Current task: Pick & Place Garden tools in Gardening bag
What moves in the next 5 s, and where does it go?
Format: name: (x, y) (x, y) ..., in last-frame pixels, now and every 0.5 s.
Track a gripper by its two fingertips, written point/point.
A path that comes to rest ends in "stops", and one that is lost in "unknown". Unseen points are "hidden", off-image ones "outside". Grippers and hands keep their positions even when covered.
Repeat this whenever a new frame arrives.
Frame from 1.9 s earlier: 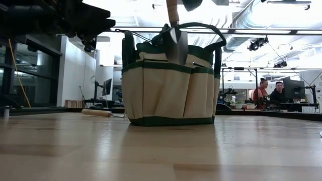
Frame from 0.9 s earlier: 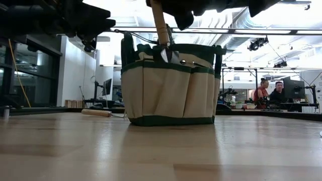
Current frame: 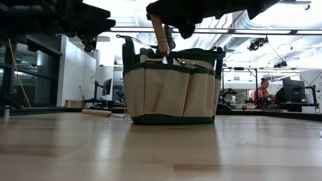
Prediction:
robot's right gripper: (149, 11)/(149, 15) (149, 17)/(149, 21) (148, 14)/(150, 26) (158, 12)/(158, 24) (173, 13)/(173, 24) outside/(172, 5) outside (166, 31)/(166, 31) (162, 41)/(162, 41) (164, 48)/(164, 48) (159, 32)/(159, 32)

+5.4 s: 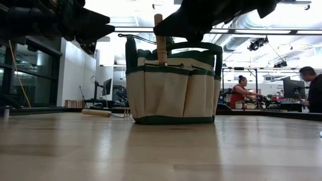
robot's right gripper: (156, 31)/(156, 31) (157, 37)/(157, 37) (168, 39)/(168, 39) (176, 51)/(176, 51) (181, 40)/(181, 40) (183, 12)/(180, 18) (169, 7)/(165, 22) (161, 7)/(159, 21) (157, 16)/(155, 26) (156, 20)/(156, 25) (157, 22)/(156, 25)

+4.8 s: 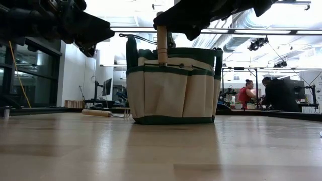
wide trowel with wooden handle: (163, 60) (164, 62) (166, 66) (169, 69) (172, 73) (173, 75) stops
beige and green gardening bag: (174, 84) (175, 85) (178, 86) (180, 87) (183, 88) stops
robot's left gripper: (114, 31)/(109, 24) (113, 33)/(109, 25) (113, 33)/(109, 26) (113, 33)/(109, 26) (113, 33)/(109, 26) (113, 33)/(109, 26) (113, 33)/(109, 26) (114, 33)/(109, 26) (114, 32)/(109, 26) (104, 33)/(99, 27) (96, 31)/(90, 24)
robot's right gripper: (156, 23)/(156, 25) (157, 26)/(157, 28) (159, 33)/(160, 35) (161, 35)/(163, 37) (166, 43)/(168, 45) (165, 45)/(166, 46) (163, 47)/(166, 49) (162, 43)/(167, 48) (186, 33)/(189, 40) (219, 43)/(220, 48) (285, 53)/(274, 62)

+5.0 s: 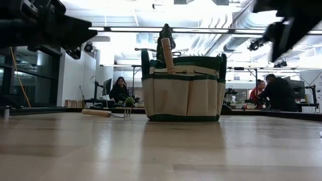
robot's left gripper: (96, 31)/(90, 24) (95, 31)/(90, 25) (95, 33)/(90, 26) (95, 35)/(89, 29) (95, 38)/(89, 32) (95, 38)/(89, 32) (95, 39)/(89, 33) stops
robot's right gripper: (285, 53)/(274, 62) outside outside outside outside outside outside outside outside outside outside

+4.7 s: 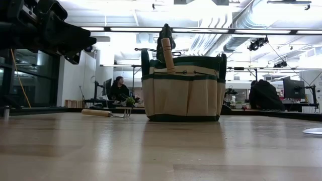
narrow trowel with wooden handle: (315, 131) hidden hidden hidden (240, 24) (229, 26) (217, 27) (211, 26) (210, 24) stops
robot's left gripper: (95, 41)/(89, 34) (96, 35)/(90, 29) (101, 9)/(94, 2) outside outside (208, 6)/(208, 6) (215, 12)/(214, 13) (204, 22)/(202, 28) (189, 38)/(187, 44) (188, 37)/(188, 38) (188, 38)/(188, 38)
robot's right gripper: outside outside outside outside (280, 5)/(280, 12) (264, 5)/(263, 12) (253, 14)/(253, 21) (247, 15)/(246, 21) stops

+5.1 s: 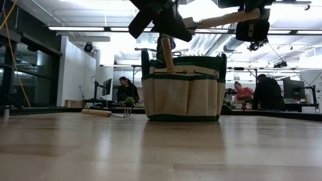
narrow trowel with wooden handle: (210, 23) (208, 26) (206, 13) hidden hidden hidden hidden hidden hidden hidden hidden
robot's left gripper: (188, 38)/(188, 38) (186, 41)/(186, 41) (186, 34)/(186, 34) (203, 3)/(203, 3) outside outside outside outside outside outside outside
robot's right gripper: (249, 10)/(248, 20) (255, 6)/(253, 20) outside/(256, 11) (261, 2)/(257, 11) outside outside outside outside outside outside outside

